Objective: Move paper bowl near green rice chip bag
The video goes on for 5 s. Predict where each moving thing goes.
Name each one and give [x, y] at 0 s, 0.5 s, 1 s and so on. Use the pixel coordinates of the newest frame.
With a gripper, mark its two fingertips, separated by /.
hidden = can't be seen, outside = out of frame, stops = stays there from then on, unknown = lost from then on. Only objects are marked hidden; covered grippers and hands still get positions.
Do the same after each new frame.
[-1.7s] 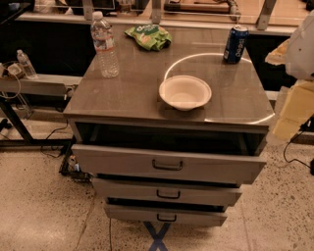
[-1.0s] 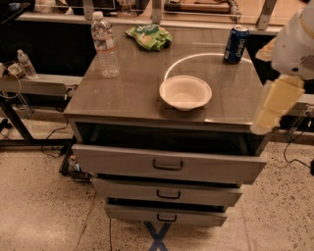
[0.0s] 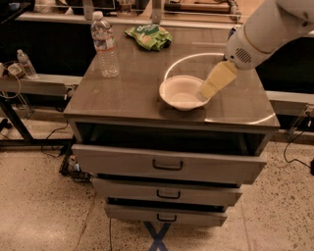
white paper bowl: [185, 93] [185, 93] [185, 93] [185, 93] [186, 91] [188, 87] [193, 80] [190, 74] [185, 53] [181, 41] [179, 36]
robot gripper: [199, 98]/[227, 55] [195, 97]/[225, 57] [186, 95]/[221, 63] [178, 95]/[217, 71] [185, 94]/[211, 81] [196, 88]/[206, 85] [204, 76]/[210, 77] [202, 71]/[208, 72] [200, 54]/[205, 57] [195, 44]/[200, 47] [191, 40]/[196, 43]

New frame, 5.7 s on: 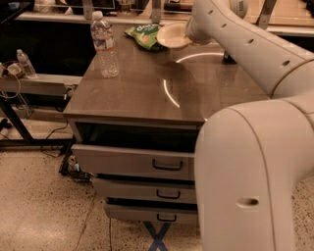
white paper bowl: [176, 35] [175, 41] [173, 44] [171, 46] stops
robot gripper: [185, 38]/[191, 42] [183, 43]/[189, 47] [176, 45]/[186, 54] [168, 44]/[186, 58] [167, 42]/[190, 58] [165, 41]/[194, 58] [168, 41]/[197, 59] [170, 43]/[198, 59] [166, 37]/[197, 51] [161, 28]/[195, 38] [155, 19]/[192, 26]

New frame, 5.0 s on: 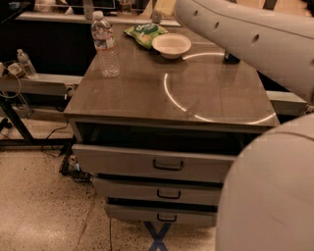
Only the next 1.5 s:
robot gripper: [155, 19]/[192, 26] [168, 7]/[204, 14] outside outside

